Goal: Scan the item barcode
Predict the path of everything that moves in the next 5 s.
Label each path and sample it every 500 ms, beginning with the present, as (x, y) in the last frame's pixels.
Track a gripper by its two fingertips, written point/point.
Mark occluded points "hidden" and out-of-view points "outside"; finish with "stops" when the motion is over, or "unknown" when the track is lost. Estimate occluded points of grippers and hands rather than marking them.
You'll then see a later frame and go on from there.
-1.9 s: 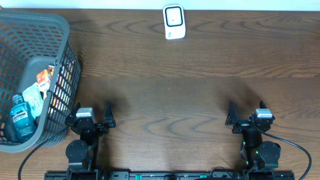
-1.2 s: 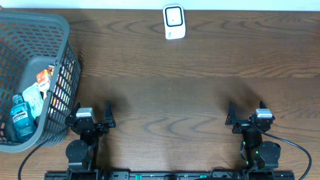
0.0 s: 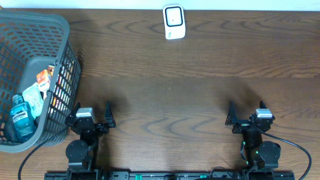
robot's left gripper: (80, 103)/(108, 102) (81, 103)/(108, 102) (89, 102)/(115, 103) (85, 94)/(112, 94) (92, 100)/(118, 100) (78, 95)/(106, 91) (69, 88)/(99, 82) (43, 74)/(75, 62) outside/(14, 64) outside/(2, 58) outside/(14, 61)

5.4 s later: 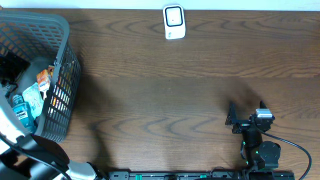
yellow snack bag: (60, 88) (60, 88) (60, 88) (59, 88) (56, 87) (51, 84) (36, 77) (21, 70) (64, 61) (108, 51) (131, 65)
robot's left gripper: (9, 90)/(26, 66) (33, 91)/(50, 73) (43, 93)/(63, 78) (52, 98)/(66, 87) (50, 100)/(69, 86) (58, 95)/(59, 95) (51, 93)/(52, 92) (15, 83)/(17, 82) (37, 63)/(39, 62) (100, 62)/(101, 62) (128, 71)/(129, 71)

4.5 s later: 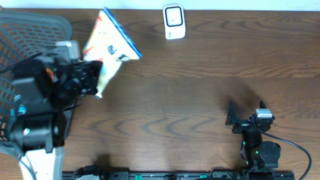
yellow snack bag: (108, 51) (131, 65) (142, 74) (146, 82) (146, 85) stops
robot's left gripper: (100, 62)/(101, 62) (128, 71)/(129, 71) (131, 79)/(133, 79) (142, 86)/(143, 86) (130, 88)/(151, 91) (118, 66)/(144, 70) (53, 44)/(85, 39) outside/(18, 57) (16, 90)/(34, 68) (26, 96)/(43, 75) (36, 103)/(52, 84)

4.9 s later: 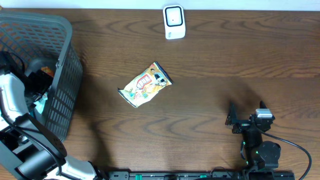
light teal wipes packet: (35, 94) (35, 94) (35, 94) (36, 94) (36, 93) (37, 91) (38, 89) (34, 87) (19, 72) (44, 67) (73, 67)
small orange packet: (47, 77) (47, 77) (47, 77) (47, 76) (48, 75) (48, 74) (49, 69) stops
robot's left gripper: (35, 103)/(51, 84) (38, 104)/(53, 85) (44, 109)/(59, 90) (40, 108)/(56, 89) (34, 103)/(52, 87) (33, 101)/(53, 87) (36, 90)/(43, 85) (38, 97)/(44, 92) (7, 76)/(15, 69) (51, 69)/(59, 65) (70, 66)/(78, 64)

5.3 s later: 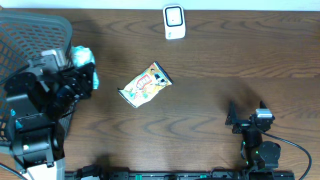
light teal wipes packet: (85, 67) (78, 64) (73, 63) (99, 68) (139, 73) (173, 81) (179, 97) (178, 100) stops
robot's left gripper: (87, 65)/(95, 64) (76, 62)/(85, 60) (68, 61)/(77, 59) (97, 66)/(107, 66) (138, 73)/(146, 74) (173, 83)/(180, 86) (171, 92)/(190, 101) (167, 92)/(186, 102) (140, 56)/(168, 67) (31, 59)/(73, 51) outside/(28, 45)

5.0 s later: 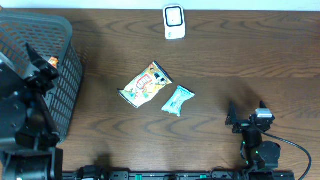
small orange packet: (50, 67) (50, 67) (50, 67) (50, 67) hidden hidden hidden (1, 34) (53, 33) (126, 52) (179, 68)
robot's left gripper: outside/(28, 45) outside/(3, 42) (15, 75)/(39, 57) (32, 71)/(55, 61) (31, 70)/(56, 67) (43, 66)/(57, 65) (55, 74)/(57, 74) (8, 43)/(11, 42) (38, 29)/(41, 29) (129, 57)/(131, 59) (183, 67)/(185, 69)

